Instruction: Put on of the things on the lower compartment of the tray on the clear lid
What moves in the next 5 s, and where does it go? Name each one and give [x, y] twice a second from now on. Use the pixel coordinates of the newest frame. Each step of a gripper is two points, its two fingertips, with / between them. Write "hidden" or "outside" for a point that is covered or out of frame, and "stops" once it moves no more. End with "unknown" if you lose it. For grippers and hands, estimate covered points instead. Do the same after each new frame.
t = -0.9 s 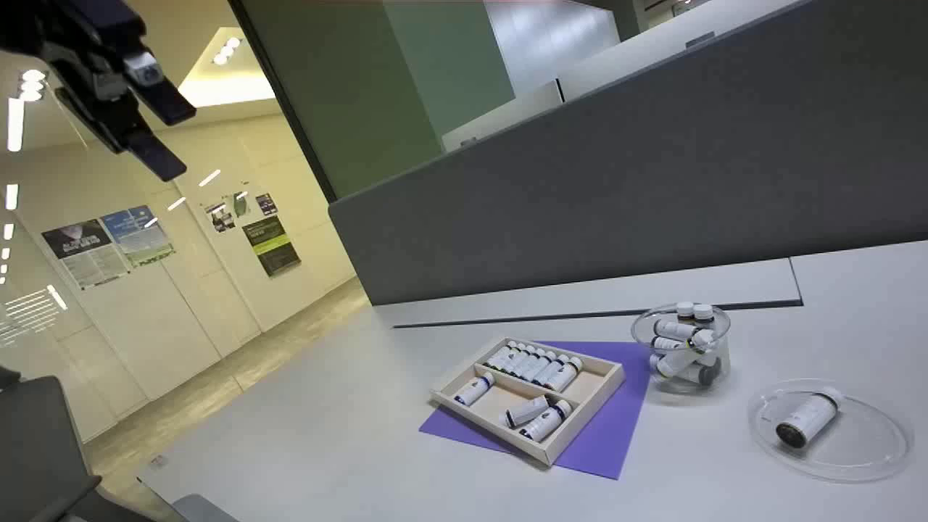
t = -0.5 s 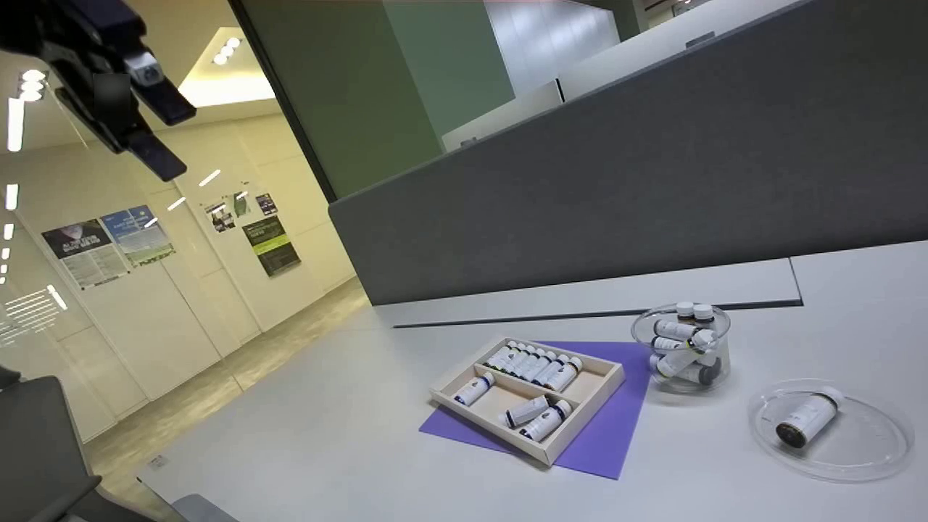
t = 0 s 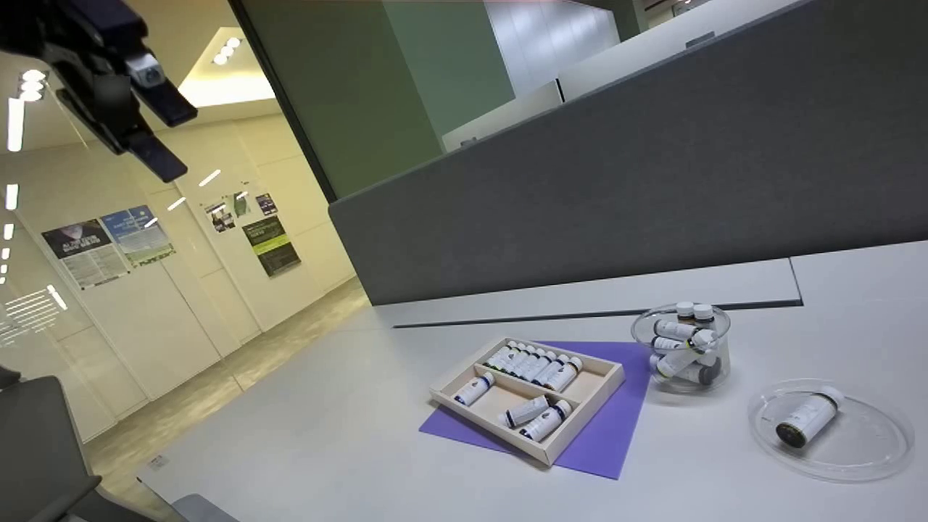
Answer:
gripper: [187, 124]/[179, 176] [275, 287]/[246, 313] [390, 389]/[348, 391] [481, 405]/[441, 404] [492, 404]/[452, 404] [493, 370]/[454, 373] [481, 339]/[450, 334] [480, 362]/[453, 352] [484, 371]/[458, 361] [492, 381]/[466, 370] [491, 394]/[471, 386]

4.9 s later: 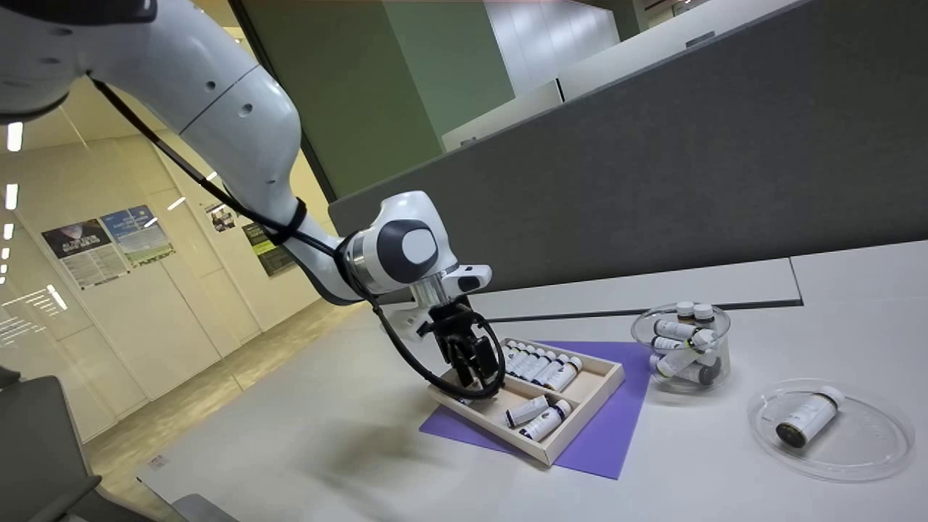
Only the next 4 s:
small white-labelled bottle: [474, 390] [486, 366] [497, 342] [568, 328] [656, 335] [713, 361] [770, 387] [786, 395] [799, 409]
small white-labelled bottle: [809, 418] [809, 418] [809, 418] [809, 418] [809, 418] [809, 418] [809, 418] [828, 426] [845, 433]
gripper: [492, 392]/[469, 382] [485, 391]/[477, 388] [493, 362]/[486, 359] [565, 325]/[558, 321] [693, 339]/[681, 333] [769, 373]/[755, 365] [789, 395]/[774, 386] [807, 402]/[791, 393] [821, 409]/[803, 399]

